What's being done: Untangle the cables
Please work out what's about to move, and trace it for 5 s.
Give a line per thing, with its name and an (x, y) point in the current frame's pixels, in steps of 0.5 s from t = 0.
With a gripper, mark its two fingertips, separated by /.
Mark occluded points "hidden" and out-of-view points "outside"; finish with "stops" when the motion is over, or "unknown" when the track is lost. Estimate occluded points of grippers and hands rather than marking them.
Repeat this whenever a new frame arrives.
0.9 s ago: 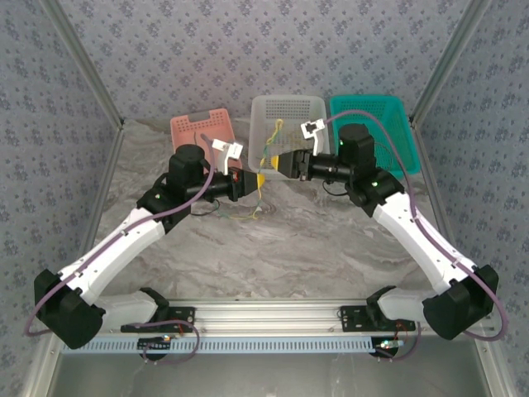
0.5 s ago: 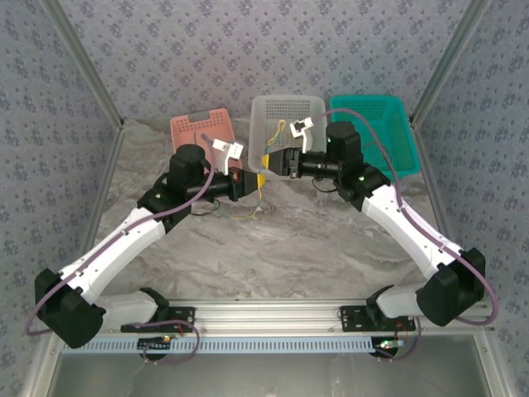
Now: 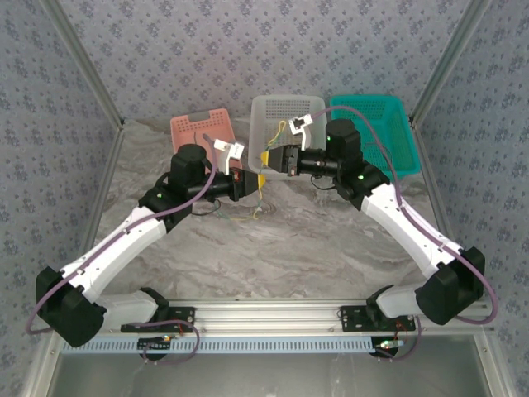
yellow and green twisted cable: (261, 172) (264, 172) (262, 170) (270, 174) (296, 157) (312, 136) (299, 110) (286, 91) (289, 97) (291, 103) (294, 109)
robot's left gripper: (264, 179)/(264, 179) (264, 180)/(264, 180) (260, 177)/(260, 177) (263, 181)/(263, 181) (280, 197)/(280, 197) (270, 217)/(270, 217) (219, 186)/(227, 187) (232, 193)/(243, 190) (225, 194)/(235, 191) (223, 196)/(232, 193) (223, 198)/(232, 195)
robot's right gripper: (262, 156)/(265, 156) (269, 161)/(269, 161) (282, 162)/(283, 162) (299, 155)/(300, 155) (335, 100)/(336, 100) (388, 63)/(389, 63) (373, 64)/(374, 64) (354, 119)/(354, 119) (352, 147)/(353, 147) (333, 159)/(333, 160) (311, 167)/(312, 168)

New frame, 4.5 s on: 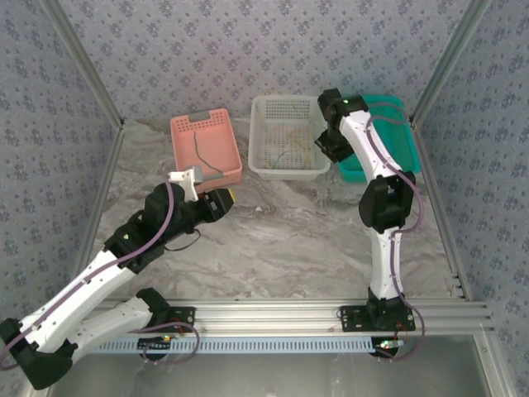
yellow and green twisted cable: (291, 103) (294, 109) (297, 114) (300, 120) (301, 125) (302, 130) stops
robot's left gripper: (223, 196)/(232, 193) (223, 198)/(232, 195) (222, 198)/(231, 195) (222, 198)/(230, 195) (222, 199)/(230, 196) (222, 200)/(230, 197) (200, 204)/(219, 199) (157, 219)/(187, 209) (143, 221)/(175, 214) (142, 206)/(171, 199) (143, 199)/(171, 193)
robot's right gripper: (332, 159)/(332, 160) (311, 167)/(312, 168) (306, 164)/(312, 170) (305, 157)/(318, 169) (296, 158)/(312, 172) (294, 171)/(311, 184) (316, 161)/(338, 172) (363, 197)/(400, 206) (372, 218)/(403, 228) (371, 200)/(399, 210) (360, 191)/(388, 196)

